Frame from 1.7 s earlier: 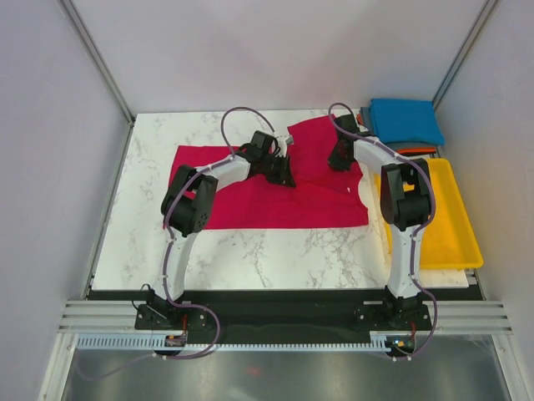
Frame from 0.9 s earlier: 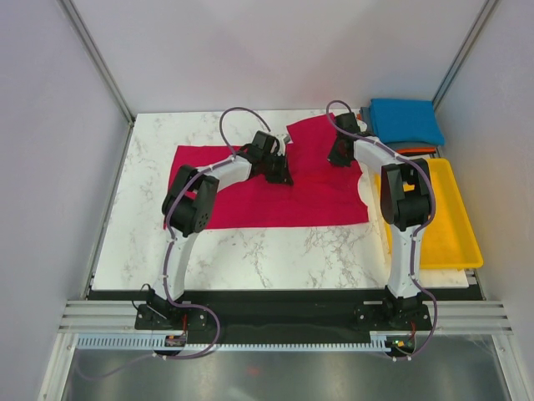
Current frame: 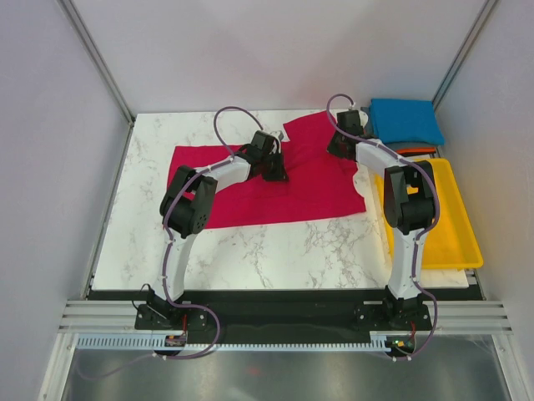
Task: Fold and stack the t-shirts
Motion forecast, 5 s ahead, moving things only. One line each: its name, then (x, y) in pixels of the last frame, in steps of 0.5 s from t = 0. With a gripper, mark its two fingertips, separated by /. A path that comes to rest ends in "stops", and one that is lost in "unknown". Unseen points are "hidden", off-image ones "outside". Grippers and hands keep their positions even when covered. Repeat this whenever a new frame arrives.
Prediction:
robot's left gripper: (287, 179)/(287, 179) (283, 179)/(286, 179) (266, 182)/(270, 181) (235, 210)/(239, 209) (229, 211)/(235, 208) (207, 174)/(215, 168) (175, 165)/(180, 159) (172, 159)/(177, 151) (167, 157)/(173, 149) (166, 156)/(172, 148) (172, 152)/(176, 147)
robot's right gripper: (332, 151)/(332, 151) (332, 155)/(338, 157) (347, 177)/(349, 177) (359, 212)/(360, 212) (362, 219)/(364, 219) (357, 184)/(363, 186) (331, 126)/(340, 129) (324, 122)/(333, 126) (326, 116)/(336, 122) (325, 113)/(335, 120) (327, 118)/(329, 119)

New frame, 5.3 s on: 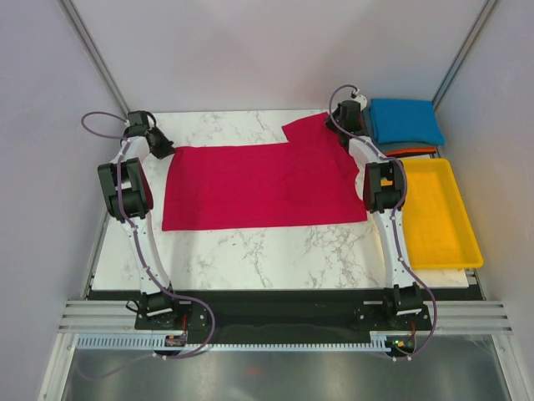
red t-shirt: (270, 181) (270, 181) (270, 181) (270, 184) (269, 184) (266, 191) (267, 196) stops
robot's left gripper: (176, 151)/(176, 151) (177, 151)/(177, 151) (174, 149)/(174, 149) (169, 159)/(169, 159) (167, 160)/(167, 160) (170, 172)/(170, 172) (166, 176)/(166, 176) (168, 185)/(168, 185) (162, 192)/(168, 185) (167, 196)/(174, 187) (169, 197)/(174, 190)
robot's right gripper: (327, 119)/(327, 119) (326, 113)/(326, 113) (330, 112)/(330, 112) (338, 120)/(338, 120) (343, 124)/(343, 124) (347, 148)/(347, 148) (356, 158)/(356, 158) (357, 171)/(357, 171) (354, 195)/(354, 195) stops

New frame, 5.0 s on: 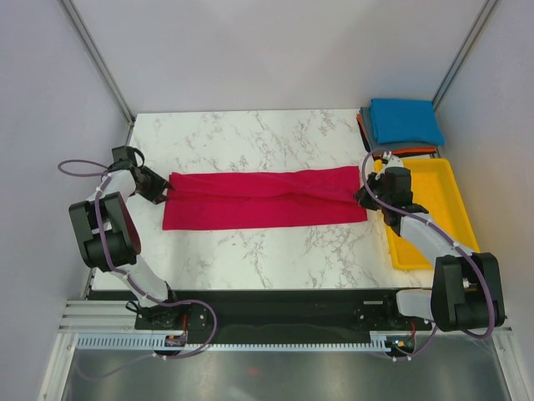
red t-shirt: (266, 199) (266, 199) (266, 199) (266, 199) (266, 195) (266, 185) (265, 181) (265, 179) (264, 179) (264, 184) (262, 190)
robot's left gripper: (169, 197)/(173, 190) (169, 194)/(172, 184) (174, 194)/(177, 187) (176, 189)/(176, 189) (177, 161)/(177, 161) (181, 140)/(181, 140) (181, 137)/(181, 137) (177, 135)/(177, 135) (175, 136)/(175, 136) (174, 154)/(174, 154) (176, 170)/(176, 170)
robot's right gripper: (355, 195)/(355, 195) (355, 194)/(355, 194) (355, 194)/(355, 194) (355, 193)/(355, 193) (355, 145)/(355, 145) (344, 119)/(344, 119) (343, 113)/(343, 113) (342, 111)/(342, 111) (342, 117)/(342, 117) (350, 132)/(350, 132) (353, 158)/(353, 158)

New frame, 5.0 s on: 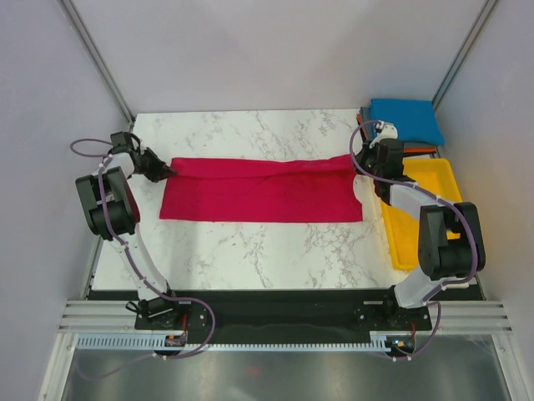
robot's left gripper: (176, 173)/(176, 173) (173, 177)/(173, 177) (171, 184)/(171, 184) (170, 184)/(170, 184) (168, 186)/(168, 186) (162, 187)/(166, 184) (205, 178)/(209, 176) (221, 191)/(225, 189) (226, 191)/(229, 189) stops
robot's right gripper: (353, 159)/(353, 159) (355, 162)/(355, 162) (351, 181)/(351, 181) (349, 183)/(349, 183) (349, 189)/(349, 189) (345, 196)/(346, 196) (340, 185)/(349, 186) (321, 172)/(330, 171) (310, 176)/(318, 175) (308, 181)/(312, 179) (304, 176)/(304, 176)

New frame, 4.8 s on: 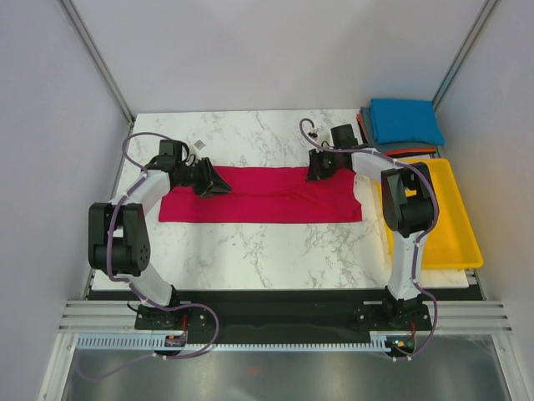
robot's left gripper: (228, 192)/(231, 189) (229, 191)/(232, 188) (229, 191)/(232, 188) (246, 191)/(250, 189) (287, 187)/(290, 186) (290, 184)/(294, 183) (295, 185)/(299, 185) stops
robot's right gripper: (306, 180)/(308, 179) (296, 184)/(297, 184) (297, 184)/(297, 184) (308, 171)/(316, 170) (343, 193)/(350, 195) (346, 199)/(352, 200) (349, 198)/(351, 198) stops

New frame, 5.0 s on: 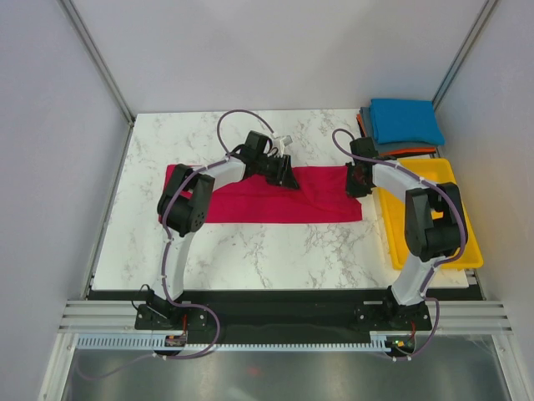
robot's left gripper: (295, 187)/(299, 188) (295, 185)/(299, 185) (291, 183)/(296, 184) (297, 181)/(302, 182) (299, 183)/(305, 184) (304, 182)/(304, 182) (301, 188)/(301, 188) stops
robot's right gripper: (349, 196)/(352, 196) (351, 196)/(351, 196) (354, 188)/(354, 188) (354, 187)/(354, 187) (354, 186)/(354, 186) (355, 186)/(355, 186) (358, 182)/(358, 182) (354, 187)/(356, 187) (351, 192)/(355, 193) stops

